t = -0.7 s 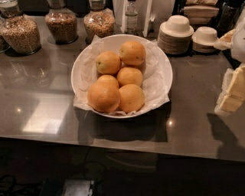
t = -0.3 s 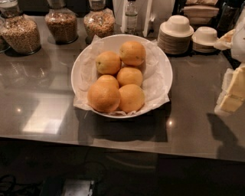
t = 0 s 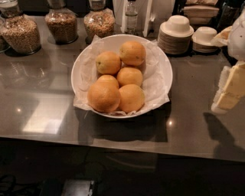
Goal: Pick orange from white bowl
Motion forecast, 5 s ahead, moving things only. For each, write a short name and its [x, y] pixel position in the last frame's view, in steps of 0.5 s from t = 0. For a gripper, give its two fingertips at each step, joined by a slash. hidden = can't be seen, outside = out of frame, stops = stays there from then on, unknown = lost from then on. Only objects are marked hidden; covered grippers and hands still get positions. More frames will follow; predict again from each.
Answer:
robot gripper: [217, 111]/[212, 43] [187, 99]/[176, 28] [158, 88]/[145, 20] [135, 81]/[124, 17] [124, 77]/[115, 20] [125, 81]/[117, 27] [130, 82]/[123, 31] [134, 84]/[128, 34] [136, 83]/[130, 37] [136, 81]/[131, 39] [136, 81]/[132, 39]

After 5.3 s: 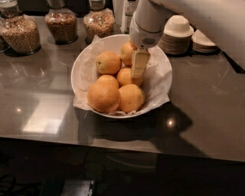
orange: [133, 54] [133, 53] [132, 52] [134, 55] [130, 52] [127, 47] [129, 39] [131, 41] [135, 33] [138, 24] [138, 18]
robot gripper: [136, 78]/[132, 40] [137, 68]/[132, 40] [137, 66]/[131, 38] [137, 69]/[133, 41] [134, 68]/[128, 37] [131, 65]/[124, 30] [133, 62]/[124, 20] [136, 65]/[124, 21] [139, 61]/[126, 9] [141, 61]/[130, 0] [140, 56]/[129, 0]

